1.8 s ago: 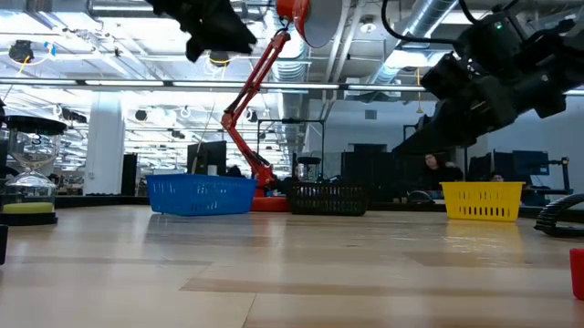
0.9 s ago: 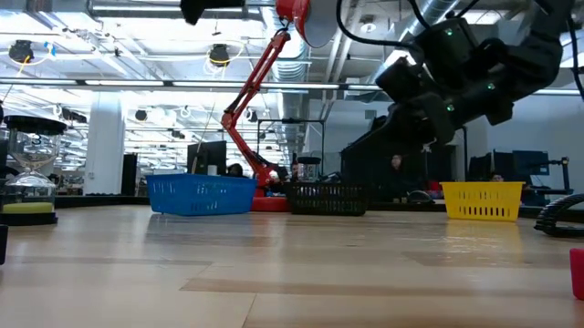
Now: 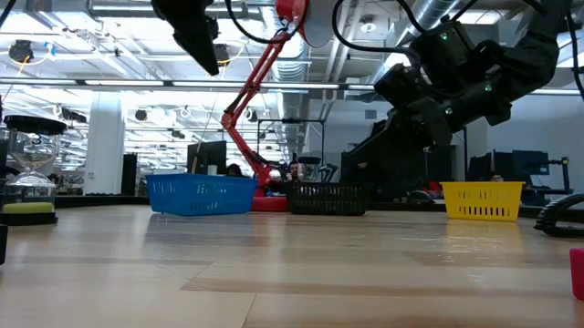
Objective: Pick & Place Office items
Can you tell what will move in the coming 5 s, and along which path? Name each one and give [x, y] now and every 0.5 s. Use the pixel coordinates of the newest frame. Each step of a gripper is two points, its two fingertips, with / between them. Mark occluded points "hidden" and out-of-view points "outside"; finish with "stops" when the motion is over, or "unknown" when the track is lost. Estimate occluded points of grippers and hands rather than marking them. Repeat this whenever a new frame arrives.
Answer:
black rectangular block: [2, 244] [2, 244] [2, 244] [2, 244] [5, 245] [6, 245] [91, 202] [231, 129] [294, 104] [305, 110] [315, 103]
robot's left gripper: [216, 75]/[211, 65] [190, 96]/[180, 81] [55, 149]/outside outside outside outside outside [238, 114]/[238, 111] [273, 120]/[279, 126] [291, 109]/[296, 116] [298, 104]/[303, 111]
robot's right gripper: [350, 161]/[343, 162] [351, 159]/[343, 162] [354, 156]/[345, 161] [361, 156]/[348, 159] [359, 155]/[345, 156] [358, 153]/[345, 154] [358, 153]/[345, 154] [356, 149]/[344, 154] [334, 122]/[332, 142] [321, 103]/[325, 129] [312, 91]/[317, 117]

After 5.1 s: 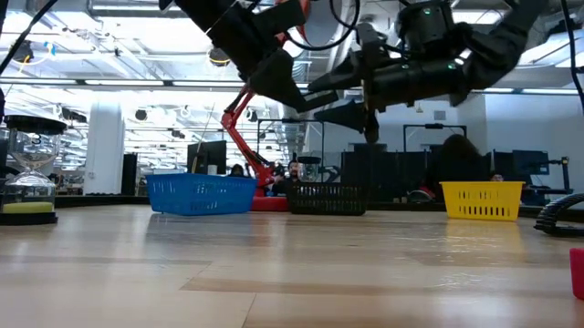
black rectangular block: [317, 101] [318, 100] [335, 110] [352, 121] [386, 140] [431, 164] [475, 189] [474, 192] [472, 194] [476, 193] [479, 193]
robot's right gripper: [308, 90]/[313, 116] [303, 99]/[308, 117] [304, 104]/[306, 111] [318, 125]/[320, 130] [414, 140]/[417, 142] [474, 172]/[477, 172] [490, 199]/[492, 197] [479, 194]/[481, 192] [475, 196]/[478, 191] [474, 197]/[476, 190] [476, 193]/[479, 187]

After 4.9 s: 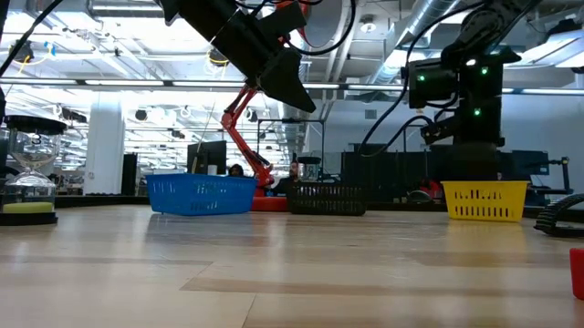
black rectangular block: [479, 193] [478, 191] [485, 202] [486, 207] stops
robot's left gripper: [304, 104]/[313, 109] [305, 104]/[313, 109] [305, 103]/[314, 108] [307, 103]/[316, 107] [307, 102]/[316, 107] [307, 102]/[316, 106] [322, 99]/[331, 95] [334, 91]/[339, 78] [334, 90]/[339, 78] [336, 89]/[341, 78] [334, 93]/[340, 83]
robot's right gripper: [475, 195]/[477, 189] [477, 192]/[481, 187] [489, 212]/[489, 206] [484, 172]/[485, 167] [471, 133]/[470, 134] [456, 99]/[450, 107] [412, 90]/[404, 96] [394, 135]/[387, 140] [384, 151]/[377, 155] [387, 179]/[380, 182] [380, 186]/[376, 189]

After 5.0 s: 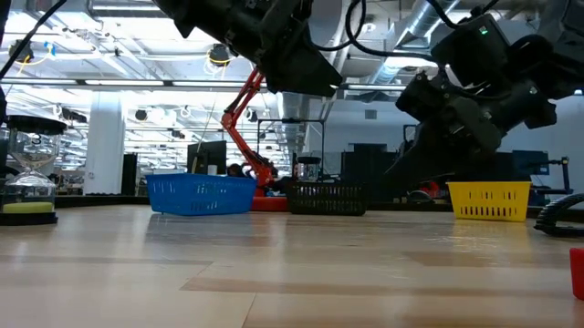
black coiled cable: [568, 216] [568, 216] [568, 216] [568, 216] [566, 216] [528, 191] [430, 141] [359, 105] [344, 93] [339, 88] [329, 92]
robot's left gripper: [334, 93]/[340, 83] [337, 90]/[343, 79] [337, 89]/[344, 78] [338, 87]/[345, 76] [339, 85]/[346, 74] [341, 82]/[348, 70] [342, 79]/[349, 68] [332, 87]/[341, 84] [330, 80]/[341, 75] [330, 79]/[336, 77] [331, 77]/[334, 75]
robot's right gripper: [380, 186]/[376, 189] [387, 182]/[379, 187] [508, 182]/[491, 187] outside/[573, 207] outside [555, 192]/[543, 191] [398, 129]/[397, 126] [353, 94]/[356, 92] [334, 72]/[337, 73] [332, 70]/[335, 71] [338, 83]/[342, 84]

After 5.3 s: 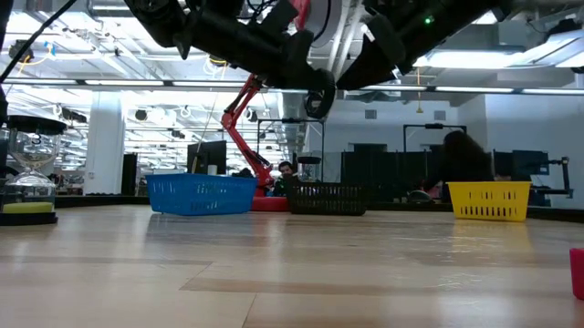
black coiled cable: [319, 96] [255, 106] [234, 144] [214, 183] [206, 200] stops
robot's left gripper: [326, 85]/[326, 85] [258, 105]/[259, 105] [216, 156]/[218, 156] [216, 158]/[221, 158] [232, 146]/[238, 145] [271, 109]/[273, 106] [285, 79]/[286, 73] [279, 61]/[281, 47] [223, 80]/[224, 63] [148, 113]/[142, 95] [86, 168]/[72, 154]
robot's right gripper: [339, 87]/[346, 88] [347, 99]/[354, 99] [347, 100]/[355, 99] [346, 100]/[354, 100] [346, 100]/[354, 100] [346, 100]/[354, 100] [342, 96]/[350, 96] [348, 82]/[333, 86] [327, 56]/[316, 53] [327, 57]/[316, 55] [328, 57]/[317, 59]

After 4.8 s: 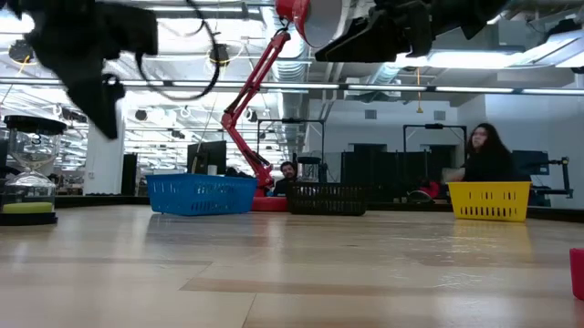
hourglass with yellow sand: [31, 170] [31, 170] [33, 170] [85, 144] [136, 118] [182, 103] [202, 131] [221, 158] [237, 180] stops
robot's left gripper: [117, 139]/[106, 121] [53, 181]/[35, 165] [43, 183]/[27, 174] [48, 181]/[38, 174] [139, 129]/[138, 117] [213, 105]/[216, 94] [235, 126]/[240, 119] [274, 143]/[280, 139] [296, 156]/[299, 155] [290, 88]/[292, 86] [262, 48]/[263, 47]
robot's right gripper: [328, 57]/[317, 58] [328, 57]/[317, 59] [328, 58]/[318, 60] [334, 68]/[322, 70] [364, 104]/[349, 110] [387, 105]/[367, 115] [376, 92]/[357, 103] [372, 88]/[355, 101] [376, 92]/[359, 104] [361, 108]/[348, 120] [269, 122]/[275, 126]

